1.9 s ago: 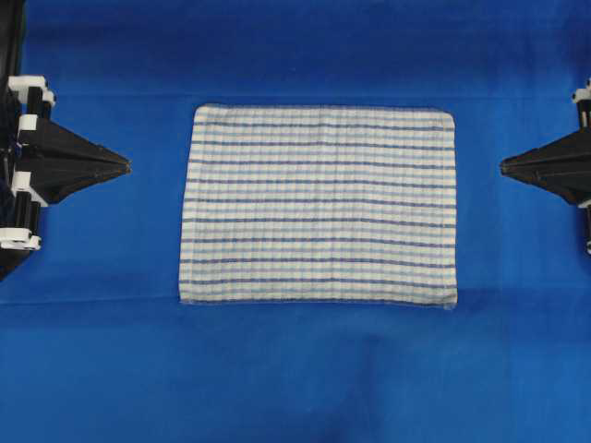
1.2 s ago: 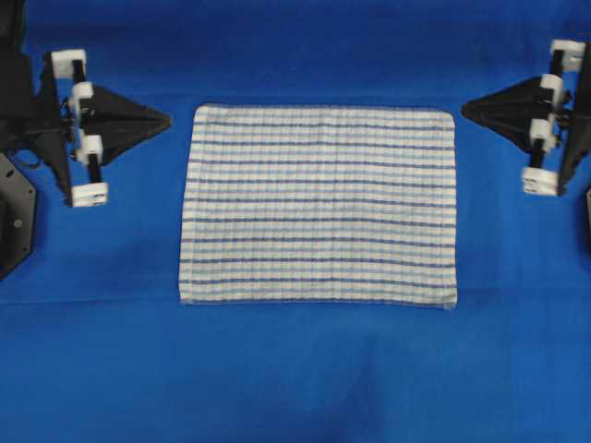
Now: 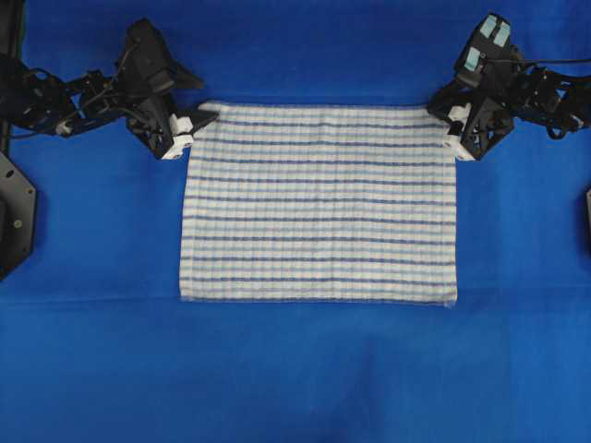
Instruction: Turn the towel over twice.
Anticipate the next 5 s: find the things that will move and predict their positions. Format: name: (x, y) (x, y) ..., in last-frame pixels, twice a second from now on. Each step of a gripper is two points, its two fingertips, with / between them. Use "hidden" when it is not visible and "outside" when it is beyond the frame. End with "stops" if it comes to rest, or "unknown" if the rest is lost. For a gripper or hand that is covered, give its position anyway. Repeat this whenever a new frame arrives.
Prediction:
blue-striped white towel: (319, 203) (320, 198) (323, 157) (325, 68) (321, 24) (321, 32) (320, 94) (318, 162) (318, 176) (318, 186) (319, 189)
robot's left gripper: (200, 68)/(218, 100) (205, 87)/(207, 92) (207, 34)/(211, 39) outside outside outside (190, 87)/(192, 94) (196, 220)/(196, 227) (198, 245)/(197, 255) (204, 226)/(196, 276) (205, 211)/(196, 267)
robot's right gripper: (428, 117)/(443, 92) (432, 113)/(440, 99) (439, 57)/(450, 43) outside outside outside (447, 123)/(452, 102) (447, 239)/(447, 219) (445, 265)/(445, 246) (445, 285)/(443, 227) (452, 264)/(446, 202)

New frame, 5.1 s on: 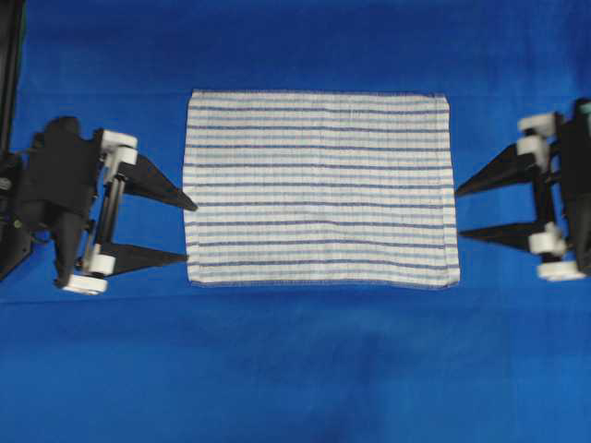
blue-striped white towel: (319, 189) (319, 189) (319, 189) (319, 189) (319, 189) (319, 186) (319, 137) (319, 88) (321, 35) (309, 8) (320, 18)
robot's left gripper: (200, 203)/(189, 261) (175, 174)/(165, 238) (186, 106)/(191, 163) (188, 56)/(209, 104) (201, 49)/(224, 93) (213, 73)/(219, 83) (214, 68)/(216, 72) outside outside outside outside
robot's right gripper: (461, 249)/(455, 183) (481, 217)/(478, 145) (450, 152)/(464, 91) (436, 116)/(459, 70) (426, 118)/(448, 77) (429, 105)/(438, 90) (430, 100)/(439, 85) (437, 33)/(449, 16) outside outside outside

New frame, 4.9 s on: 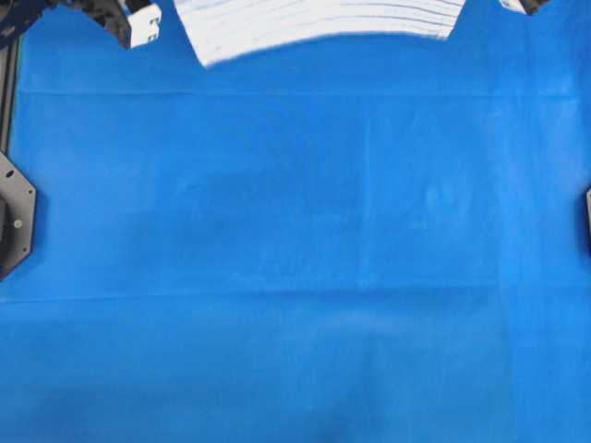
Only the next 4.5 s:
blue-striped white towel: (319, 6) (325, 69) (328, 119) (328, 161) (328, 188) (327, 194) (325, 201) stops
robot's left gripper: outside (198, 13)/(200, 19) (211, 157)/(212, 163) (212, 250)/(211, 255) (218, 263)/(217, 268) (229, 239)/(222, 294) (239, 209)/(232, 274) (201, 132)/(200, 203) (127, 118)/(130, 186) (103, 133)/(106, 196)
robot's right gripper: outside (465, 35)/(477, 11) (454, 183)/(460, 161) (453, 255)/(456, 234) (451, 267)/(453, 246) (446, 283)/(451, 228) (451, 252)/(455, 191) (504, 180)/(516, 111) (533, 160)/(550, 98) (521, 167)/(535, 112)

